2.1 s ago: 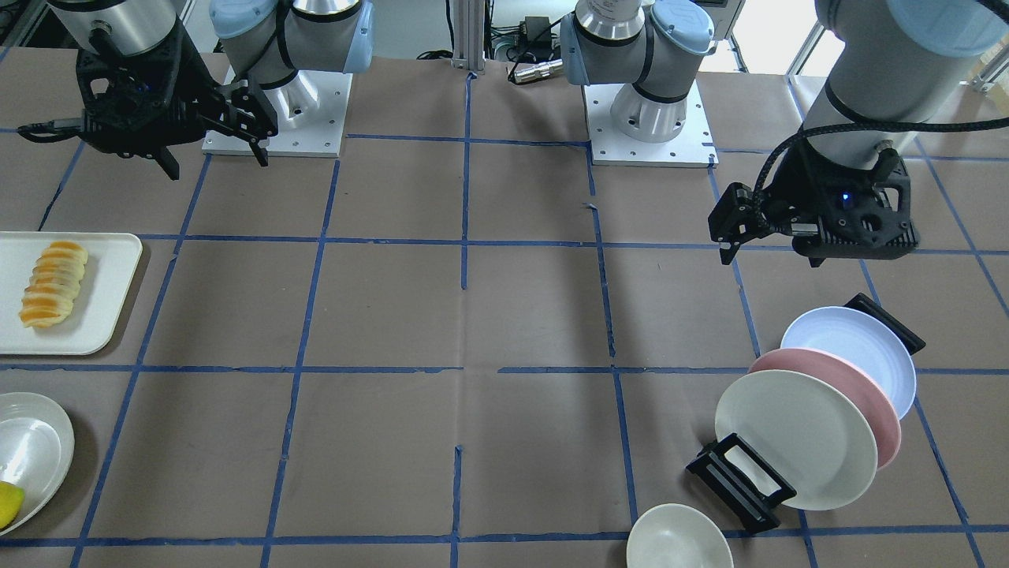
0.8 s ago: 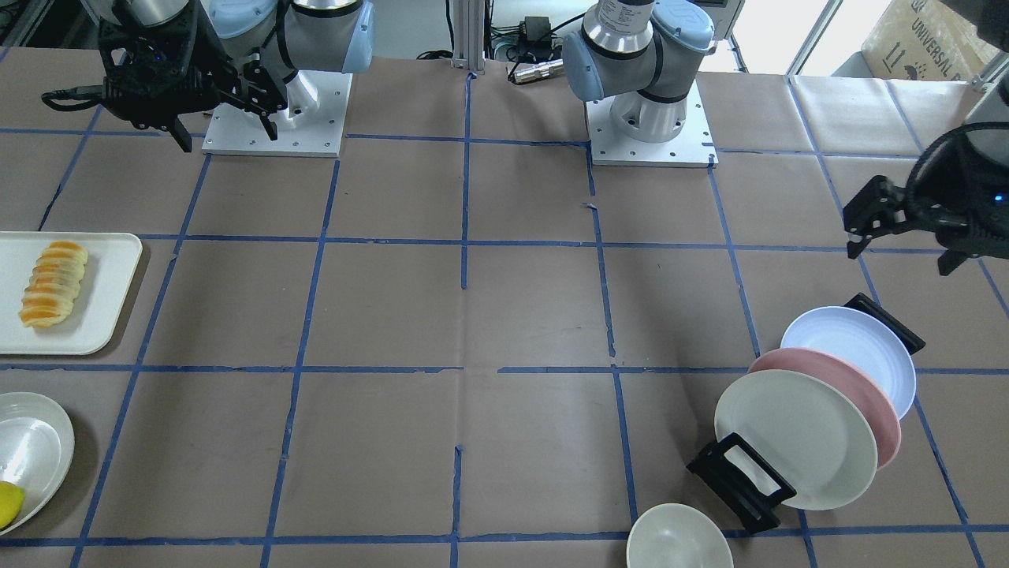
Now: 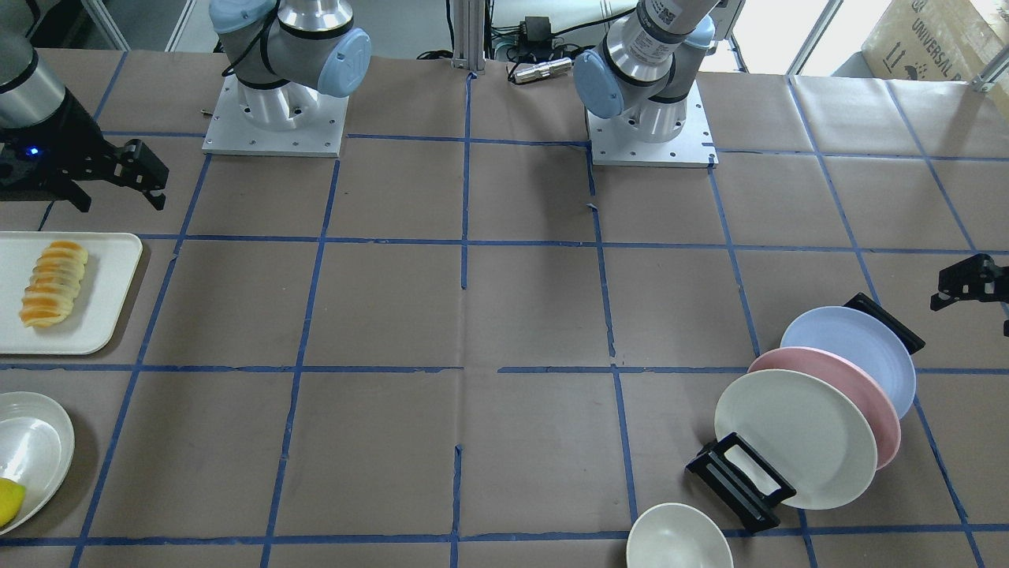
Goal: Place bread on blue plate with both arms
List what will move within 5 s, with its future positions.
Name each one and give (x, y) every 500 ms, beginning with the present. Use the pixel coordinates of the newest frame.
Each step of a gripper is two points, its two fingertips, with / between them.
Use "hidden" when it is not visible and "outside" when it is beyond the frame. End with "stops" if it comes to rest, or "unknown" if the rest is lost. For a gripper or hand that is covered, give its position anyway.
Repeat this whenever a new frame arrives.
striped bread roll: (54, 282) (54, 282) (54, 282) (54, 282) (54, 282) (48, 282) (37, 282) (58, 264) (113, 226) (179, 200) (242, 181)
blue plate: (848, 364) (848, 364) (849, 365) (853, 367) (856, 368) (864, 349) (878, 306) (827, 288) (711, 296) (599, 322) (495, 349)
robot's left gripper: (1003, 327)/(936, 303) (970, 391)/(914, 366) (920, 413)/(873, 389) (906, 413)/(873, 398) (904, 408)/(896, 404) (936, 390)/(932, 389) (963, 342)/(959, 341) (919, 316)/(914, 315) (756, 323)/(751, 322) (631, 338)/(627, 338) (556, 348)/(552, 348)
robot's right gripper: (163, 205)/(94, 207) (133, 245)/(73, 245) (96, 261)/(38, 260) (71, 274)/(15, 272) (81, 280)/(31, 278) (64, 279)/(52, 279) (49, 281)/(37, 281) (51, 250)/(42, 251) (143, 205)/(133, 206) (225, 178)/(216, 178) (262, 165)/(253, 165)

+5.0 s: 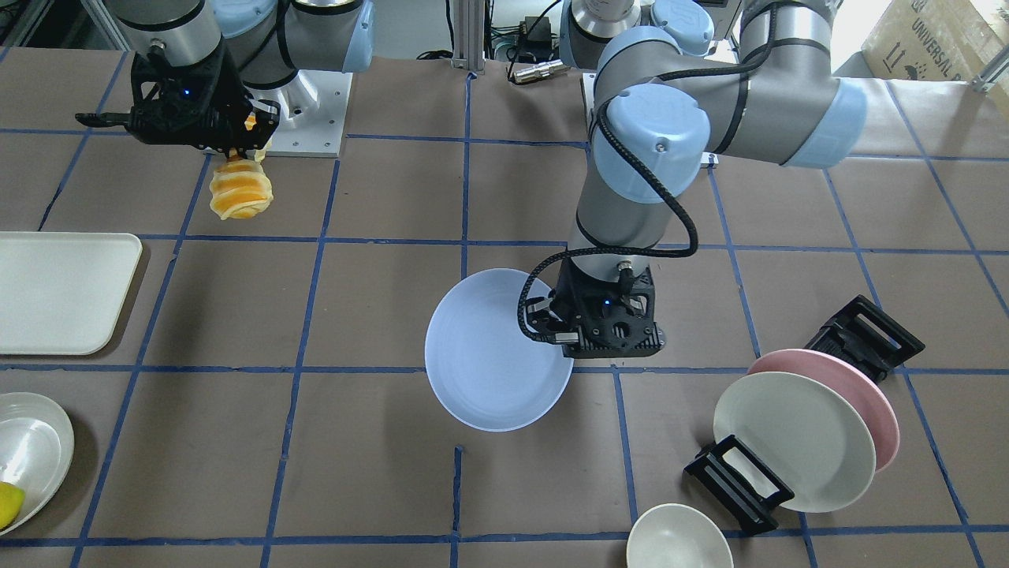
striped bread roll: (241, 180) (245, 194) (266, 217) (300, 246) (335, 275) (389, 310) (450, 348) (477, 376) (472, 385) (465, 379) (464, 376)
blue plate: (498, 349) (464, 350) (452, 354) (456, 361) (460, 367) stops
robot's left gripper: (560, 349)/(556, 349) (527, 343)/(523, 343) (511, 345)/(507, 346) (540, 349)/(506, 351) (668, 359)/(601, 338) (778, 318)/(711, 304) (798, 279)/(730, 269) (802, 262)/(731, 256) (786, 259)/(716, 253) (773, 256)/(704, 256) (773, 253)/(704, 254)
robot's right gripper: (259, 165)/(251, 164) (259, 183)/(250, 183) (250, 187)/(241, 188) (253, 188)/(243, 188) (302, 230)/(293, 231) (391, 294)/(383, 296) (440, 327)/(434, 330) (469, 355)/(463, 358) (483, 350)/(453, 364) (490, 342)/(437, 364) (437, 326)/(372, 345)

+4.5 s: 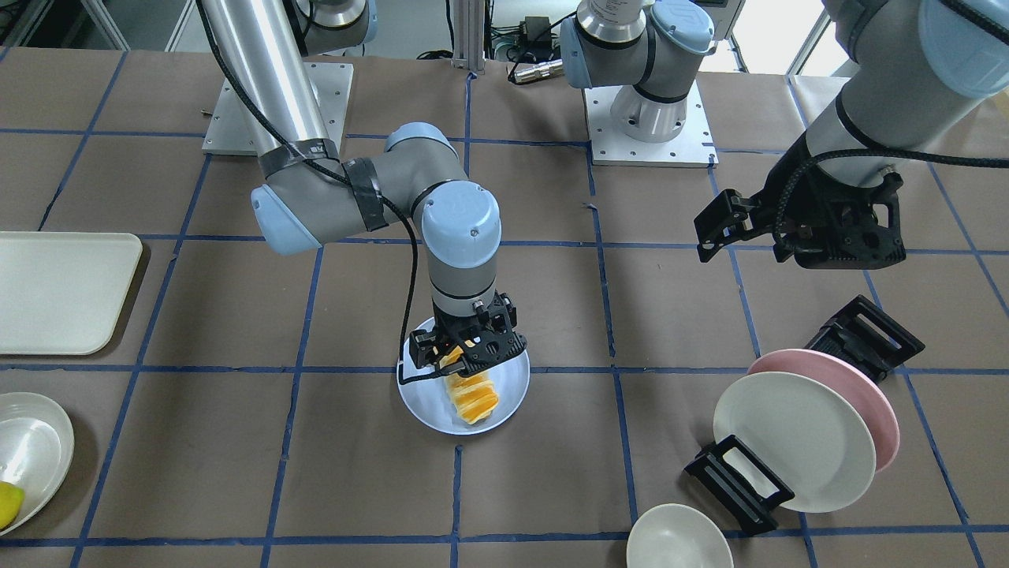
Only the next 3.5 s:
robot's left gripper: (772, 256)/(704, 256) (773, 253)/(704, 253) (774, 249)/(704, 251) (753, 250)/(683, 252) (699, 268)/(629, 269) (580, 340)/(516, 347) (626, 335)/(559, 337) (733, 275)/(658, 278)
robot's right gripper: (489, 341)/(436, 364) (432, 324)/(366, 343) (316, 262)/(236, 270) (253, 217)/(167, 220) (262, 197)/(176, 202) (265, 194)/(179, 200) stops

